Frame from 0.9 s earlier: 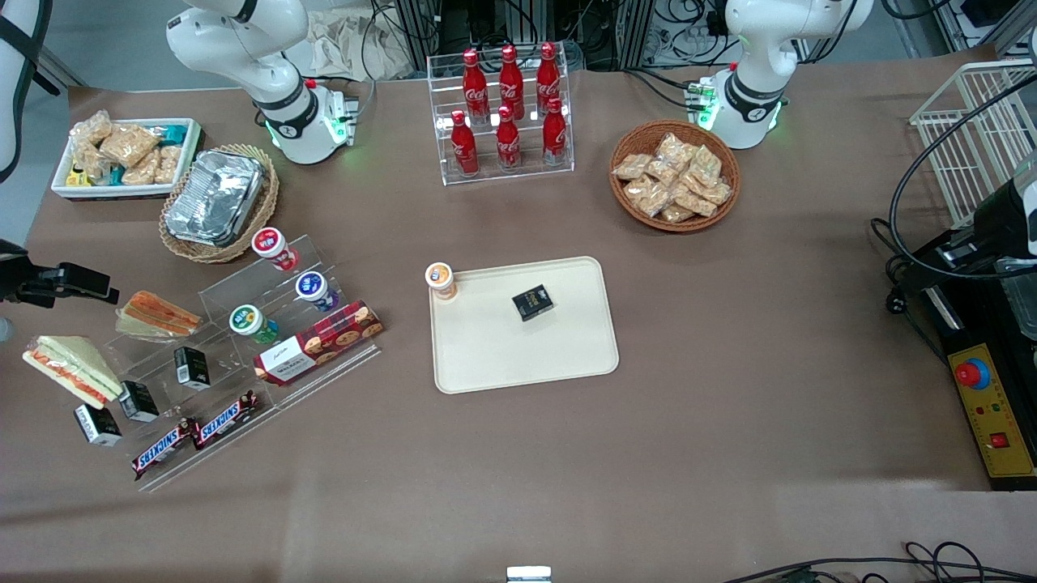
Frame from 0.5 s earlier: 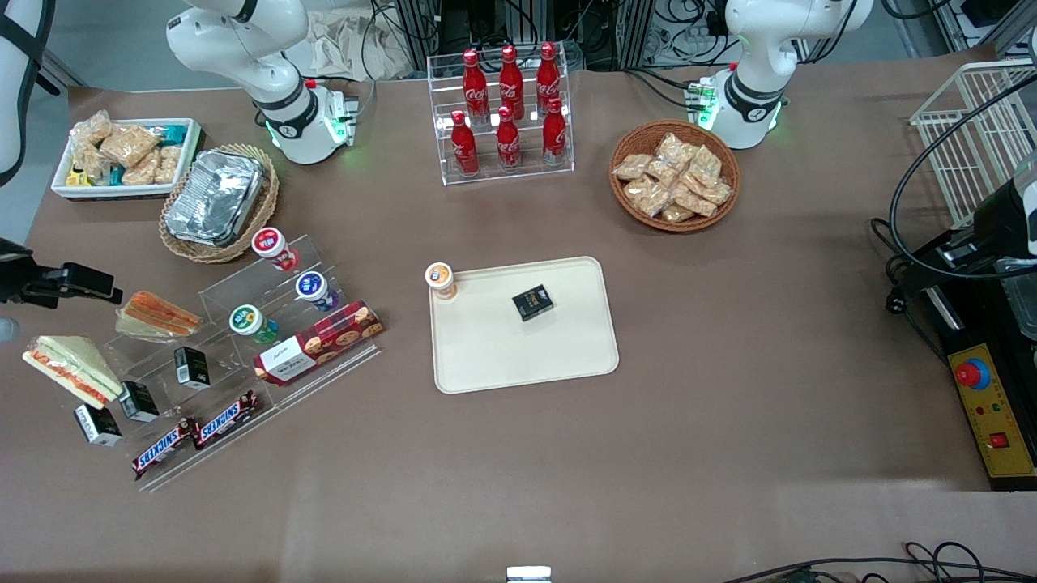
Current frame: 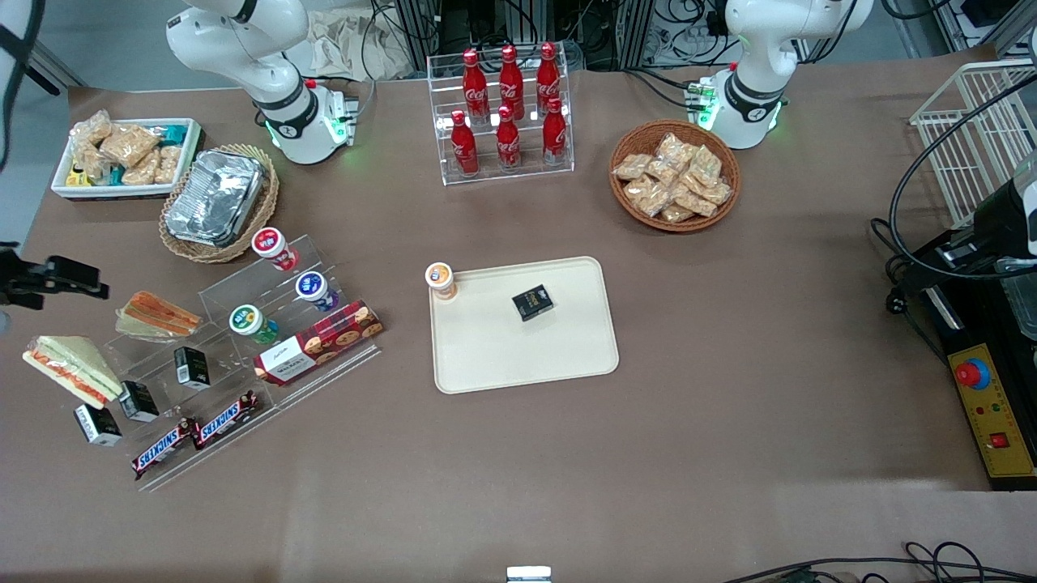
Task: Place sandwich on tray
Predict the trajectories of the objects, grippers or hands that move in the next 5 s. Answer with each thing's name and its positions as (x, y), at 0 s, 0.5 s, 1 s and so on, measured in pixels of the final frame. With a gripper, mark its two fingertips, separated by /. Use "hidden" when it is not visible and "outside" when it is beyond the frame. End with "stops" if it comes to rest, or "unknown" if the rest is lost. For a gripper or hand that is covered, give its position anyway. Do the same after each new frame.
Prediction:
wrapped triangular sandwich: (73, 368) (73, 368) (73, 368) (78, 370) (81, 379) (169, 373) (288, 360) (406, 347) (474, 347) (517, 349) (517, 356)
gripper: (45, 302)/(104, 293) outside/(51, 300) (15, 364)/(68, 338) (33, 378)/(82, 351) (60, 377)/(86, 361) (76, 377)/(93, 363) (183, 346)/(192, 333) (380, 349)/(383, 336) (475, 364)/(475, 353) (508, 358)/(507, 349) (509, 366)/(508, 356)

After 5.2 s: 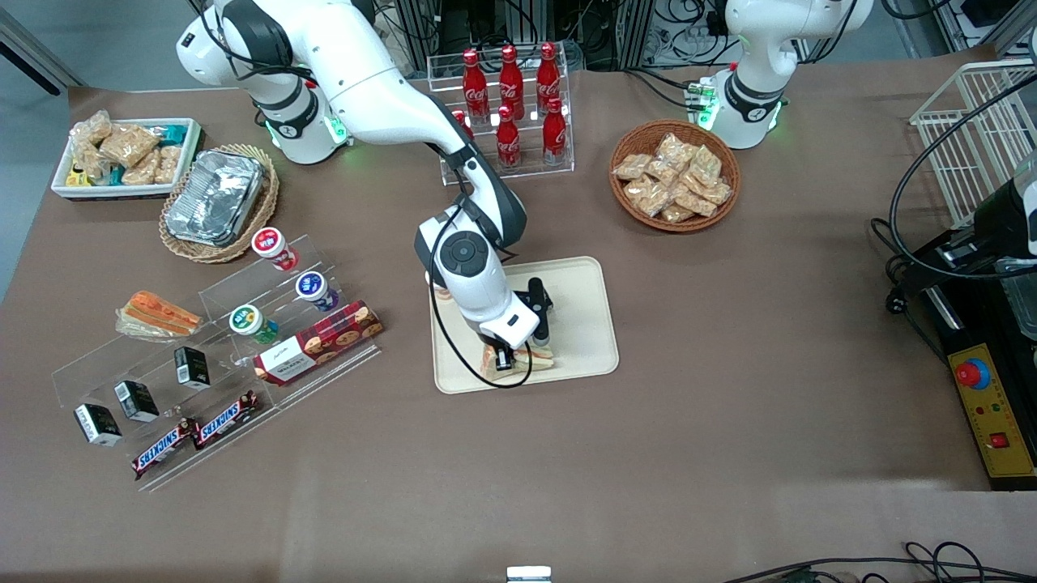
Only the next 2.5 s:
gripper: (512, 364)/(511, 353) (513, 373)/(511, 337) (481, 357)/(490, 312) (338, 377)/(369, 332) (199, 366)/(241, 330) (112, 290)/(164, 276)

